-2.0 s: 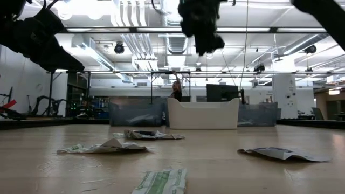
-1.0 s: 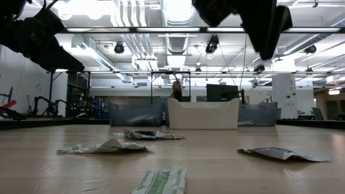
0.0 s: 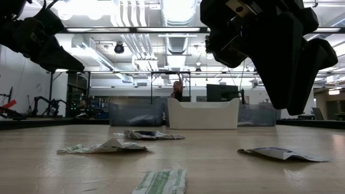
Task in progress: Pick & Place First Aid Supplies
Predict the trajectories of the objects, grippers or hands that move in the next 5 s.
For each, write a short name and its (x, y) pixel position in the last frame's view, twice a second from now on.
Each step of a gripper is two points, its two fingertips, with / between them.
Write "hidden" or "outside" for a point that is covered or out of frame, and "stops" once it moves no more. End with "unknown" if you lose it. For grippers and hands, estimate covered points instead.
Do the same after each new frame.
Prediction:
white and blue flat packet: (284, 154) (284, 154) (284, 154) (284, 154) (283, 154) (284, 154) (303, 151) (300, 144) (299, 145) (295, 145) (305, 145)
robot's right gripper: (280, 109)/(292, 115) (281, 112)/(295, 118) (291, 142)/(306, 146) (282, 138)/(297, 143) (278, 167)/(290, 168) (293, 170)/(295, 170) (305, 162)/(305, 162) (298, 139)/(298, 139) (298, 139)/(301, 137) (296, 147)/(302, 143) (312, 165)/(314, 164)

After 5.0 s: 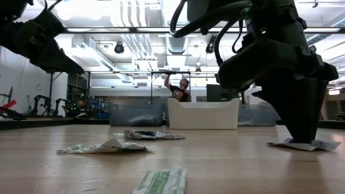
white and blue flat packet: (305, 145) (281, 124) (180, 57) (192, 70) (192, 92) hidden hidden hidden hidden hidden hidden
robot's right gripper: (312, 165)/(314, 164) (282, 128)/(282, 128) (182, 57)/(182, 57) (193, 67)/(193, 67) (196, 91)/(196, 91) (196, 106)/(196, 106) (196, 107)/(197, 107) (196, 89)/(198, 89) (182, 65)/(182, 65) (165, 55)/(164, 56) (163, 97)/(162, 97)

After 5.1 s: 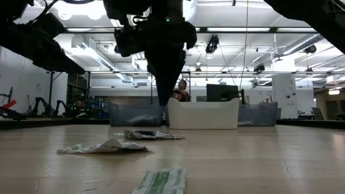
small white wipe packet: (170, 136) (170, 136) (171, 136) (176, 135) (192, 108) (190, 97) (183, 92) (185, 93) (196, 101) hidden hidden
crumpled blue-printed packet: (141, 134) (141, 134) (143, 134) (147, 134) stops
white packet with bent corner: (144, 136) (145, 136) (146, 136) (151, 136) stops
robot's right gripper: (164, 103)/(163, 103) (157, 110)/(156, 110) (171, 139)/(170, 137) (178, 141)/(178, 140) (197, 116)/(197, 116) (122, 87)/(122, 87) (147, 79)/(147, 79) (190, 92)/(190, 92) (195, 102)/(195, 102) (194, 107)/(195, 107) (192, 80)/(193, 81)

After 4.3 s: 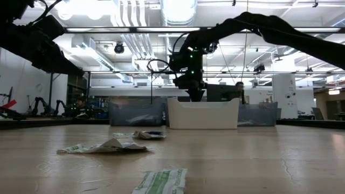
crumpled blue-printed packet: (148, 134) (148, 134) (148, 134) (148, 134) (148, 134) (148, 134) (148, 134) (148, 135) (147, 134) (153, 126) (156, 90)
white packet with bent corner: (152, 136) (152, 136) (152, 136) (152, 136) (152, 136) (152, 136) (152, 136) (152, 136) (150, 135) (156, 136) (164, 137)
robot's left gripper: (82, 76)/(81, 76) (82, 76)/(81, 76) (82, 76)/(81, 76) (82, 76)/(81, 76) (83, 68)/(82, 67) (75, 59)/(71, 57) (70, 62)/(64, 58) stops
robot's right gripper: (194, 108)/(195, 107) (198, 95)/(200, 95) (182, 59)/(183, 61) (165, 34)/(165, 34) (140, 62)/(140, 63) (141, 94)/(141, 95) (143, 103)/(144, 106) (153, 138)/(154, 138) (154, 137)/(155, 137) (164, 136)/(164, 136) (162, 86)/(162, 86)

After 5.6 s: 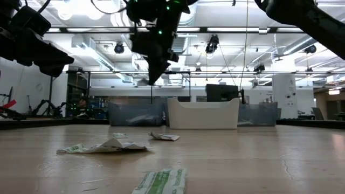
crumpled blue-printed packet: (147, 83) (184, 91) hidden hidden hidden hidden hidden hidden hidden hidden hidden
robot's right gripper: (150, 83)/(150, 83) (185, 90)/(185, 90) (198, 100)/(198, 100) (207, 111)/(207, 111) (206, 111)/(206, 111) (208, 106)/(207, 104) (189, 71)/(190, 72) (176, 40)/(176, 44) (166, 70)/(167, 73) (169, 120)/(170, 120) (170, 140)/(172, 139)

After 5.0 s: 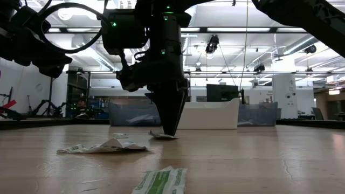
white packet with bent corner: (163, 135) (166, 135) (169, 135) (172, 135) (175, 135) (175, 135) (174, 135) (174, 135) (174, 134) (175, 120) (172, 86)
robot's right gripper: (170, 140)/(172, 139) (179, 140)/(180, 139) (175, 132)/(176, 130) (179, 135)/(180, 133) (180, 136)/(182, 135) (181, 135)/(183, 134) (178, 126)/(181, 126) (180, 140)/(184, 138) (183, 151)/(187, 149) (187, 149)/(187, 149) (177, 95)/(177, 95)

